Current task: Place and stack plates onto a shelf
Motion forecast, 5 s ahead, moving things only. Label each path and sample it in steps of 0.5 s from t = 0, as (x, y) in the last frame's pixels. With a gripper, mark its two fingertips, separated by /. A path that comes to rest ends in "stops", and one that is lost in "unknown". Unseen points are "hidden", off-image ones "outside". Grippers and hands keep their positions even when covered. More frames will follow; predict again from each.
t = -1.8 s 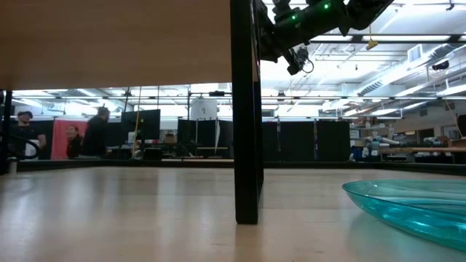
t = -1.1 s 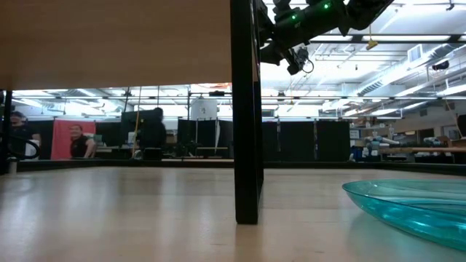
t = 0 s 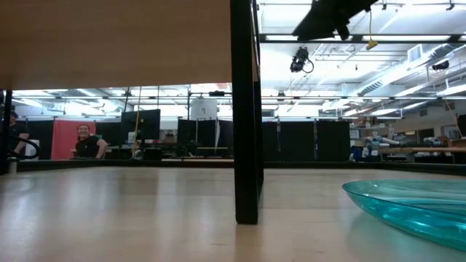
robot's left gripper: (181, 59)/(181, 58) (180, 30)/(180, 29) outside outside outside outside outside outside outside outside outside
robot's right gripper: (293, 36)/(297, 41) (298, 57)/(302, 62) (293, 74)/(297, 77) stops

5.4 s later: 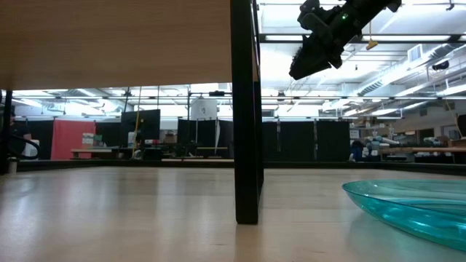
translucent teal plate: (444, 210) (444, 210) (444, 210) (444, 210) (444, 210) (444, 210) (444, 210) (444, 210) (444, 210) (444, 195) (443, 179)
robot's left gripper: outside outside (28, 50)/(35, 45) (93, 51)/(97, 44) (102, 46)/(106, 39) stops
robot's right gripper: (291, 76)/(295, 79) (291, 76)/(295, 79) (290, 75)/(294, 79) (303, 49)/(304, 63) outside/(352, 24) outside (447, 100)/(449, 121) (440, 150)/(437, 166) outside/(462, 204) outside/(465, 204) outside

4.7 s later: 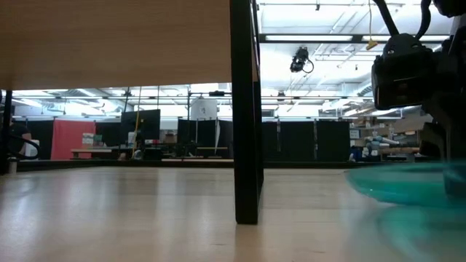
translucent teal plate: (444, 185) (443, 175) (444, 173) (445, 171) (410, 149) (338, 119) (287, 105) (268, 95) (252, 87) (247, 86) (247, 84)
robot's left gripper: (103, 46)/(107, 38) (103, 46)/(107, 38) (103, 46)/(107, 38) (104, 45)/(108, 37) (113, 42)/(117, 34) (144, 28)/(147, 19) (162, 50)/(167, 45) (188, 75)/(194, 71) (209, 77)/(216, 73) stops
robot's right gripper: outside outside outside outside (410, 129)/(410, 129) (350, 113)/(350, 113) (305, 96)/(305, 96) (292, 86)/(292, 86) (277, 91)/(278, 91) (270, 88)/(270, 88) (270, 87)/(270, 87)

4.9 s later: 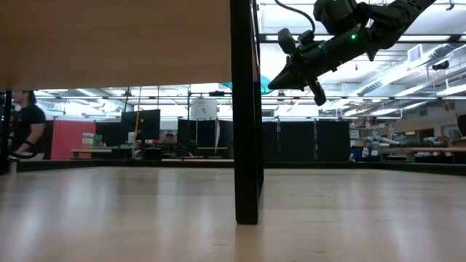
translucent teal plate: (247, 84) (246, 84) (245, 83) (244, 82) (244, 82) (245, 79) (245, 76) (251, 68) (260, 55) hidden hidden
robot's left gripper: (210, 77)/(215, 74) (212, 76)/(212, 75) (212, 75)/(212, 75) (212, 75)/(212, 75) (212, 75)/(212, 75) (212, 76)/(212, 75) (211, 76)/(212, 75) (214, 74)/(214, 74) (230, 56)/(230, 56) (230, 16)/(230, 15) outside
robot's right gripper: (270, 87)/(270, 87) (270, 87)/(270, 87) (269, 87)/(270, 88) (268, 86)/(269, 88) (266, 83)/(271, 90) (271, 71)/(274, 77) (318, 71)/(321, 75) (359, 43)/(358, 48) (372, 44)/(370, 51) (368, 42)/(365, 48) (350, 57)/(348, 63)

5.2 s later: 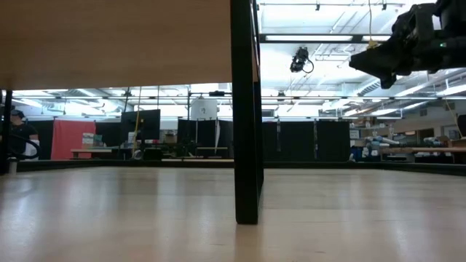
robot's left gripper: outside (147, 10)/(147, 9) (136, 41)/(137, 40) (136, 43)/(138, 38) (137, 49)/(143, 36) (145, 46)/(151, 31) (170, 2)/outside outside (123, 4)/outside (111, 19)/(103, 11) (110, 29)/(103, 23)
robot's right gripper: (350, 60)/(348, 65) (349, 80)/(348, 85) (349, 78)/(347, 83) (349, 78)/(347, 82) (349, 77)/(347, 82) (349, 77)/(347, 82) (349, 75)/(347, 80) (353, 69)/(350, 75) stops

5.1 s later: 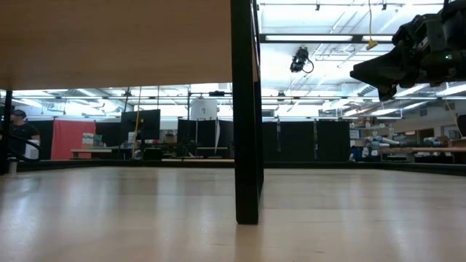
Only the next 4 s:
robot's left gripper: (111, 28)/(104, 22) (123, 51)/(119, 47) (127, 58)/(123, 54) (127, 65)/(123, 62) (127, 57)/(123, 53) (127, 51)/(123, 47) (124, 48)/(119, 42) (126, 61)/(121, 57) (126, 61)/(121, 57)

